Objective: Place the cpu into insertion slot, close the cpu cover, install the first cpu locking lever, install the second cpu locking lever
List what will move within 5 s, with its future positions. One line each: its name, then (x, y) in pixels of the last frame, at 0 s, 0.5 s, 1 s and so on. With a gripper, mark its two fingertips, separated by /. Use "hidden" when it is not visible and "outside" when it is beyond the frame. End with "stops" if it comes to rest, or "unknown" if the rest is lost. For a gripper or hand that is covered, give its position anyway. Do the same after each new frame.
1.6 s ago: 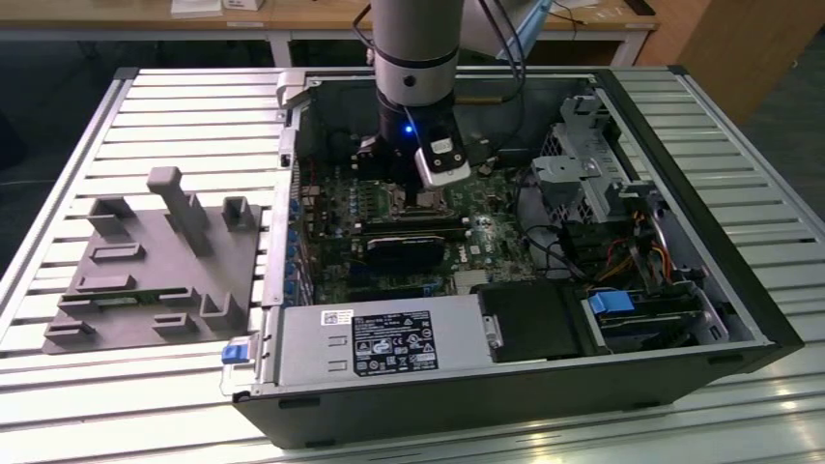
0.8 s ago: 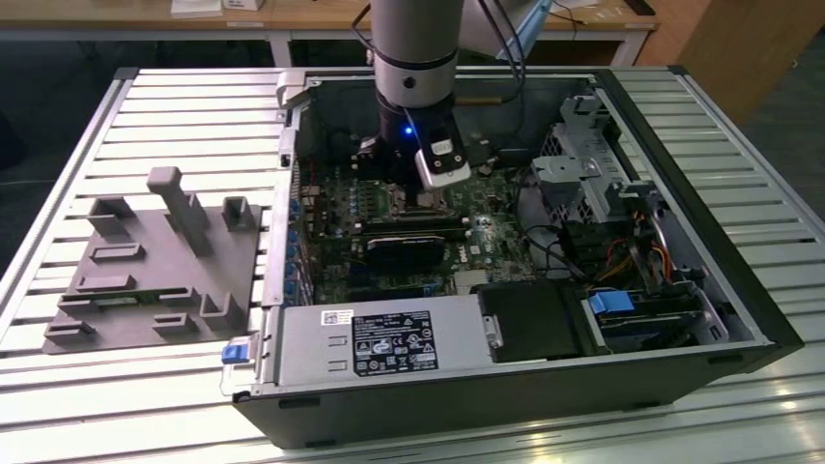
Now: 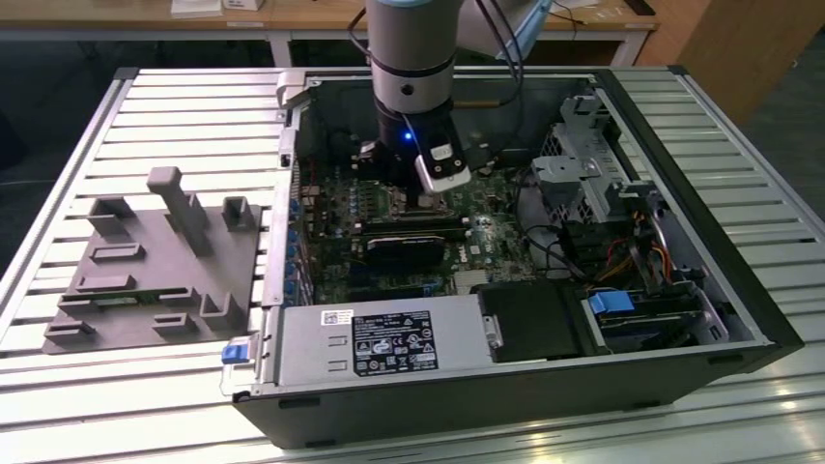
gripper: (414, 208)/(414, 208) (412, 210)/(411, 210) (410, 213)/(409, 213) (409, 213)/(408, 213) (408, 214)/(408, 214) (407, 216)/(407, 216) (403, 217)/(403, 216) (400, 217)/(400, 217) (399, 220)/(399, 220) (396, 221)/(395, 221) (391, 221)/(391, 221)

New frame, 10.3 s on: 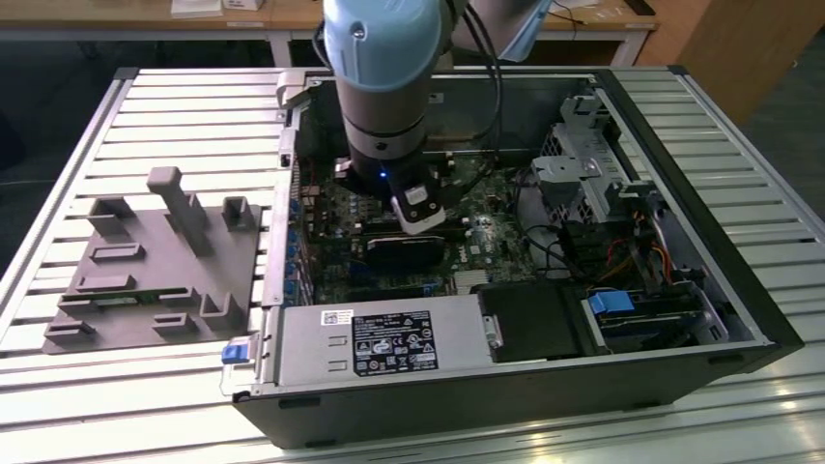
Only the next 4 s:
gripper: (392, 209)/(392, 209) (405, 208)/(404, 208) (414, 207)/(413, 207) (415, 205)/(415, 205) (416, 205)/(415, 205) (417, 204)/(416, 204) (418, 200)/(418, 200) stops

